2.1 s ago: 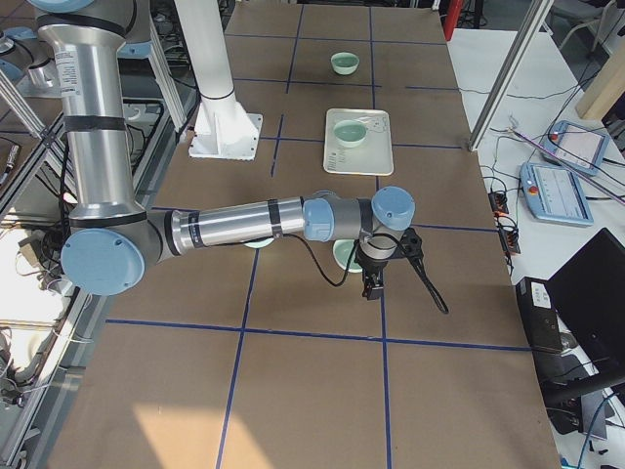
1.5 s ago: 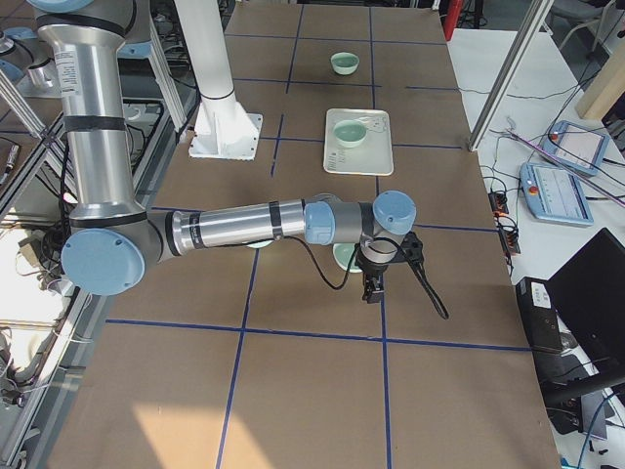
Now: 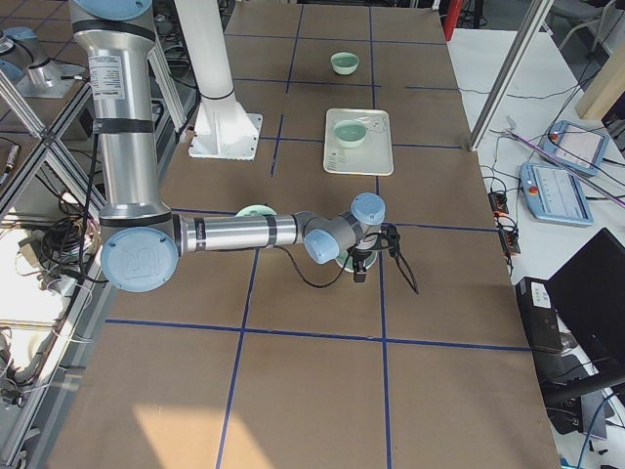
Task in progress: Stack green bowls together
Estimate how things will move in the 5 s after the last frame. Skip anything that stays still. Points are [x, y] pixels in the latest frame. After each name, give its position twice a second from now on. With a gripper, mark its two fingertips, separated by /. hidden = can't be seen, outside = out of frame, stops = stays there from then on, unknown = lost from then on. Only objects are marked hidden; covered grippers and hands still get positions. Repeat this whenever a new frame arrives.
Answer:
pale green bowl: [355, 255] [356, 240] [356, 224] [355, 199] [352, 163] [350, 127] stops
robot's left gripper: outside outside outside outside outside outside outside outside outside/[355, 1] [355, 28]/[352, 33] [346, 51]/[345, 57]
robot's right gripper: [354, 253]/[356, 278] [351, 262]/[353, 280] [354, 260]/[354, 261] [351, 191]/[350, 192] [339, 138]/[338, 139] [340, 133]/[340, 133] [343, 133]/[343, 134] [344, 135]/[344, 136] [350, 127]/[344, 142] [363, 131]/[354, 151] [364, 154]/[356, 176]

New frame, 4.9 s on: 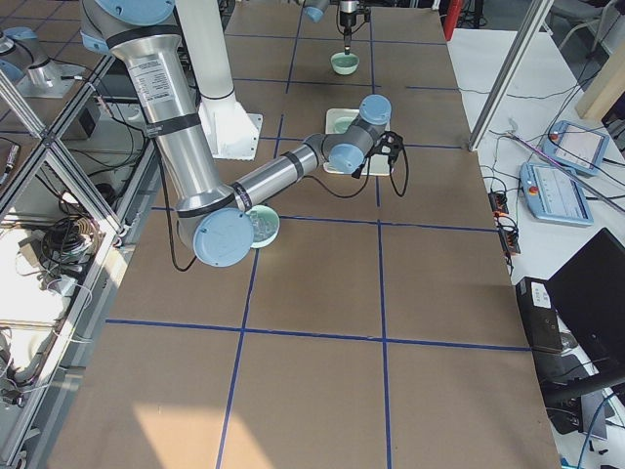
pale green bowl: [345, 64] [345, 64] [345, 64] [351, 75] [357, 86] [357, 98] [353, 109] [349, 121] [351, 124] stops
robot's left gripper: [347, 49]/[346, 55] [345, 51]/[345, 59] [343, 56]/[343, 63] [343, 62]/[342, 63] [354, 72]/[354, 73] [353, 96]/[353, 97] [346, 112]/[346, 112] [344, 116]/[344, 116] [347, 117]/[348, 117] [349, 115]/[350, 117] [347, 100]/[351, 108]
robot's right gripper: [364, 151]/[356, 174] [364, 156]/[356, 179] [364, 156]/[356, 179] [364, 157]/[357, 179] [367, 159]/[359, 182] [368, 173]/[362, 197] [367, 175]/[361, 200] stops

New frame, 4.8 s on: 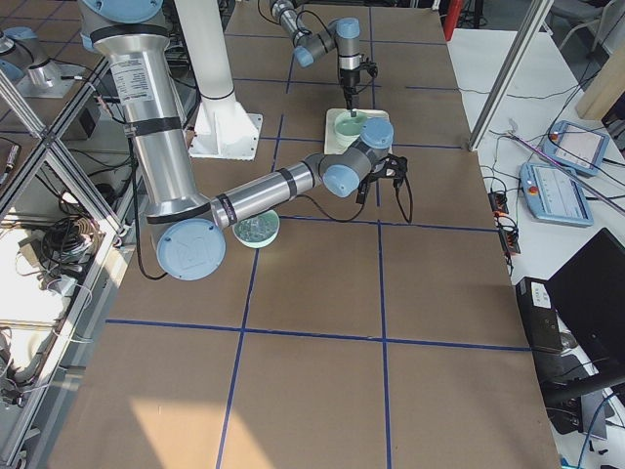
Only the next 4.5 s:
robot's left gripper: [349, 111]/[352, 116] [349, 81]/[350, 89] [361, 37]/[356, 45] [363, 1]/[356, 9] outside outside outside outside outside outside
robot's right gripper: [367, 176]/[361, 200] [376, 190]/[372, 216] [386, 236]/[389, 265] [383, 258]/[390, 289] [381, 260]/[387, 291] [380, 259]/[386, 290] [379, 259]/[385, 290] [377, 259]/[383, 290] [374, 267]/[382, 298] [377, 266]/[385, 297]

